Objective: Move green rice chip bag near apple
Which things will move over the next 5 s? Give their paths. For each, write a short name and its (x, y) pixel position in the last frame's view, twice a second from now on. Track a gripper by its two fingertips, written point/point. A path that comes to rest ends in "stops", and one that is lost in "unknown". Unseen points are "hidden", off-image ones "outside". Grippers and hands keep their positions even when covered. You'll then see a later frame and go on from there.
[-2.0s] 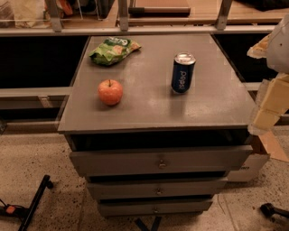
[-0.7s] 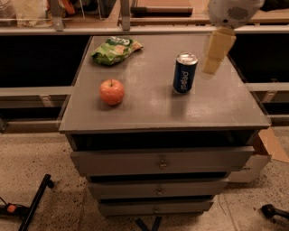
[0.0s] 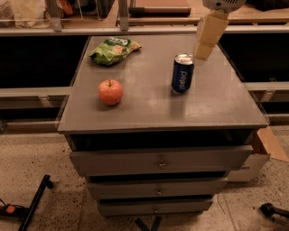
robot gripper: (199, 63)/(201, 0) (184, 63)/(186, 2) (168, 60)/(168, 4) (158, 58)/(159, 5) (154, 58)/(156, 5) (148, 57)/(151, 7) (144, 57)/(147, 9) (140, 59)/(142, 9) (134, 61)/(137, 8) (132, 63)/(132, 11) (128, 63)/(128, 15)

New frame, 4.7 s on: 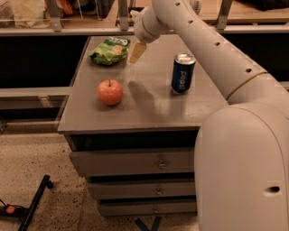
green rice chip bag: (113, 51) (113, 51) (113, 51) (113, 51) (113, 51) (113, 51) (113, 51) (113, 49) (113, 46) (114, 44) (115, 43)
robot gripper: (131, 63)/(131, 12) (127, 62)/(126, 16) (122, 60)/(121, 21) (120, 63)/(117, 24) (119, 64)/(116, 25) (118, 65)/(116, 26) (117, 65)/(116, 27) (116, 62)/(116, 28) (115, 55)/(116, 34) (115, 50)/(116, 37) (115, 48)/(116, 37)

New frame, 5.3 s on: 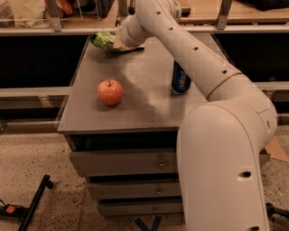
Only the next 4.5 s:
green rice chip bag: (116, 42) (119, 42) (119, 44) (114, 48) (107, 51) (102, 55) (102, 57) (102, 58) (102, 59) (103, 69)
robot gripper: (115, 47)/(116, 36) (117, 45)/(118, 35) (116, 46)/(117, 37) (109, 50)/(111, 40) (101, 53)/(103, 43) (97, 57)/(98, 47) (98, 60)/(99, 50) (98, 62)/(99, 51) (98, 63)/(99, 51) (102, 82)/(100, 31)

